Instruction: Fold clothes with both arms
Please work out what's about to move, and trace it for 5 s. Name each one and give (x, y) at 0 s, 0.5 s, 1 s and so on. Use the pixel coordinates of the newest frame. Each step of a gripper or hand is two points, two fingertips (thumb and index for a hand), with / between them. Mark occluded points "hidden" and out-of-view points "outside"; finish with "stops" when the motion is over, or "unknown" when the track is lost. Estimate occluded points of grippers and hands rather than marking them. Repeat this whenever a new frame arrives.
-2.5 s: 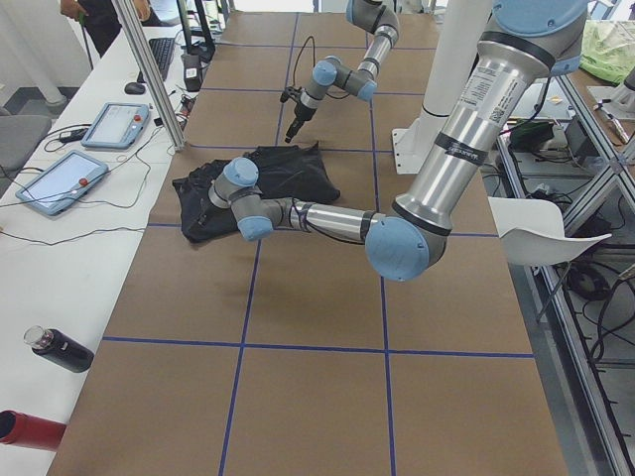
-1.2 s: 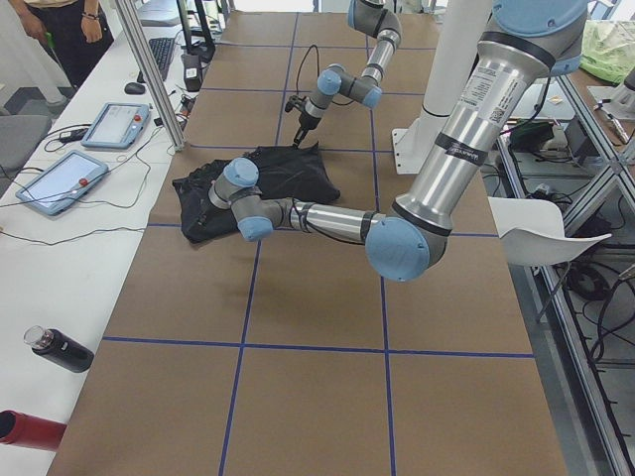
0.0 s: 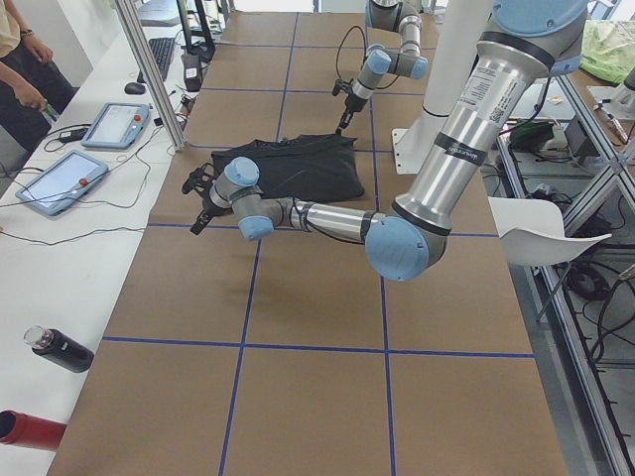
human hand on the left: (45, 102)/(43, 110) (45, 107)/(43, 116) (46, 113)/(44, 121) (40, 115)/(38, 124) (26, 114)/(24, 123) outside outside outside outside outside outside
human hand on the right: (42, 57)/(48, 62) (32, 70)/(38, 75) (23, 83)/(29, 88) outside outside outside outside outside outside outside outside
robot's right gripper: (338, 133)/(338, 133) (344, 134)/(344, 132) (331, 124)/(332, 114) (300, 138)/(303, 123) (292, 151)/(294, 133) (292, 155)/(294, 137) (293, 157)/(295, 138) (294, 153)/(295, 133) (296, 137)/(295, 117) (298, 123)/(297, 103) (306, 132)/(305, 113)

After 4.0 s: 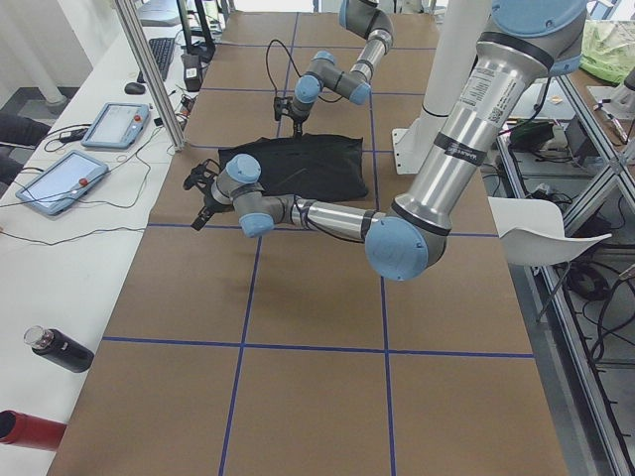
human hand on the left: outside outside outside outside outside outside outside outside (9, 115)/(7, 122) (17, 110)/(17, 117) (26, 105)/(27, 113)
robot's right gripper: (296, 136)/(295, 116) (298, 123)/(297, 103) (306, 132)/(306, 114) (336, 146)/(332, 128) (346, 147)/(340, 131) (348, 146)/(344, 136) (351, 147)/(347, 138) (348, 142)/(348, 142) (348, 129)/(348, 129) (354, 131)/(351, 122) (329, 134)/(324, 116)

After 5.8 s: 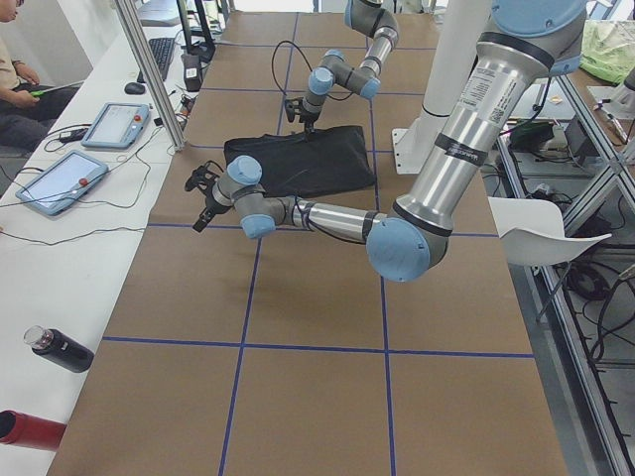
human hand on the left: (35, 95)/(38, 102) (24, 103)/(25, 111) (12, 111)/(12, 120) (7, 125)/(6, 135) (17, 130)/(16, 140) (41, 114)/(41, 123) (65, 98)/(66, 106) stops
human hand on the right: (29, 79)/(37, 85) (36, 79)/(45, 81) (43, 79)/(54, 76) (52, 82)/(63, 81) (60, 85)/(71, 89) (67, 83)/(76, 87) (74, 81)/(82, 85) (88, 68)/(96, 68) (103, 53)/(111, 50) (100, 57)/(107, 55) (96, 62)/(103, 61)
robot's left gripper: (197, 227)/(211, 208) (197, 227)/(211, 208) (197, 228)/(211, 209) (200, 222)/(214, 202) (232, 201)/(243, 178) (293, 179)/(299, 155) (336, 187)/(338, 164) (356, 193)/(356, 172) (366, 188)/(367, 170) (370, 186)/(371, 174) (371, 182)/(371, 178)
robot's right gripper: (307, 140)/(302, 123) (302, 132)/(297, 114) (287, 115)/(282, 97) (276, 119)/(272, 101) (281, 108)/(277, 92) (302, 86)/(297, 73) (310, 87)/(307, 76) stops

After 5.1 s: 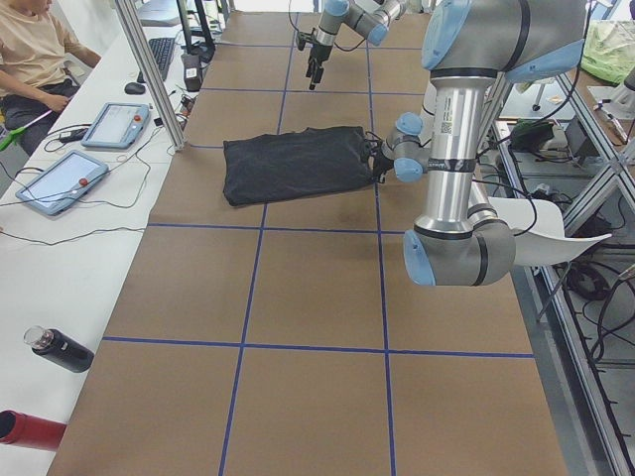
human hand on the left: (65, 98)/(65, 107) (67, 98)/(67, 107) (67, 98)/(67, 107) (66, 100)/(64, 109) (63, 102)/(60, 112) (68, 90)/(66, 99) (84, 57)/(91, 62) (85, 62)/(91, 68) (83, 70)/(87, 77) (74, 85)/(75, 94) (68, 95)/(67, 105)
robot's left gripper: (371, 181)/(371, 180) (370, 180)/(370, 179) (371, 182)/(371, 182) (371, 181)/(371, 180) (371, 181)/(371, 180) (371, 181)/(371, 180) (371, 181)/(371, 180) (371, 181)/(371, 180) (368, 177)/(368, 177) (367, 170)/(368, 169) (357, 162)/(358, 161)
robot's right gripper: (312, 90)/(309, 78) (319, 100)/(318, 89) (327, 114)/(329, 103) (323, 131)/(327, 121) (324, 137)/(327, 128) (325, 138)/(328, 131) (327, 136)/(327, 135) (327, 135)/(327, 134) (332, 134)/(333, 133) (347, 130)/(347, 129) (341, 124)/(341, 123)

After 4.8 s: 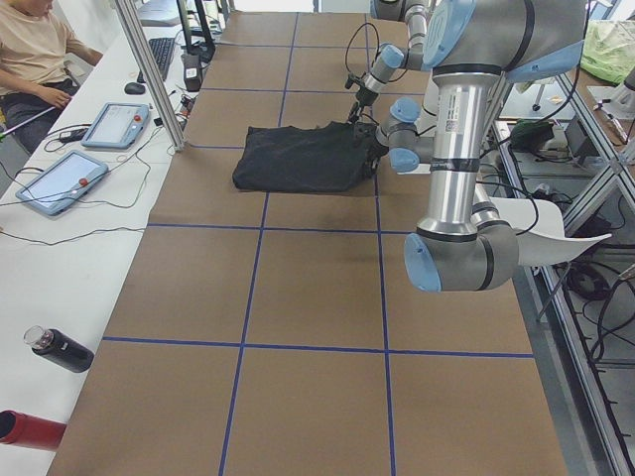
black garment: (303, 160) (294, 159) (285, 158) (278, 158) (274, 158) (270, 158) (267, 158) (264, 157) stops
human hand on the left: (68, 95)/(67, 105) (68, 96)/(67, 105) (68, 96)/(67, 105) (66, 97)/(65, 106) (60, 101)/(58, 110) (55, 104)/(51, 113) (51, 106)/(47, 115) (51, 106)/(47, 116) (53, 105)/(49, 115) (55, 105)/(51, 115) outside
robot's left gripper: (363, 164)/(363, 164) (339, 153)/(340, 152) (306, 136)/(306, 135) (270, 142)/(270, 141) (250, 154)/(250, 154) (238, 167)/(238, 166) (235, 176)/(235, 175) (234, 176)/(234, 175) (227, 182)/(237, 166) (225, 192)/(238, 175) (225, 191)/(238, 174)
robot's right gripper: (345, 127)/(345, 126) (333, 119)/(333, 118) (319, 112)/(320, 112) (300, 111)/(301, 111) (277, 115)/(278, 115) (262, 121)/(263, 121) (255, 123)/(256, 122) (252, 122)/(254, 119) (247, 122)/(254, 111) (268, 139)/(273, 128) (282, 145)/(282, 144)

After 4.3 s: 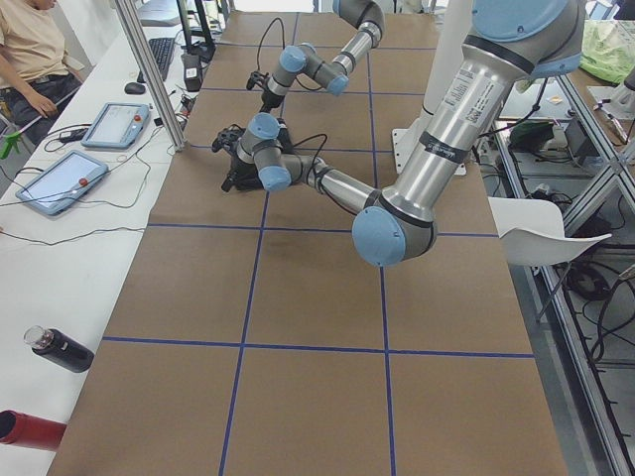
human hand on the left: (55, 105)/(51, 115) outside outside outside outside (28, 22)/(20, 20) (27, 21)/(19, 19) stops
robot's right gripper: (258, 131)/(264, 119) (279, 144)/(281, 141) (276, 141)/(276, 141) (255, 130)/(255, 130) (241, 125)/(241, 125) (262, 127)/(262, 119) (278, 138)/(268, 119) (277, 144)/(268, 126) (273, 142)/(267, 131) (253, 127)/(253, 126) (236, 123)/(236, 122)

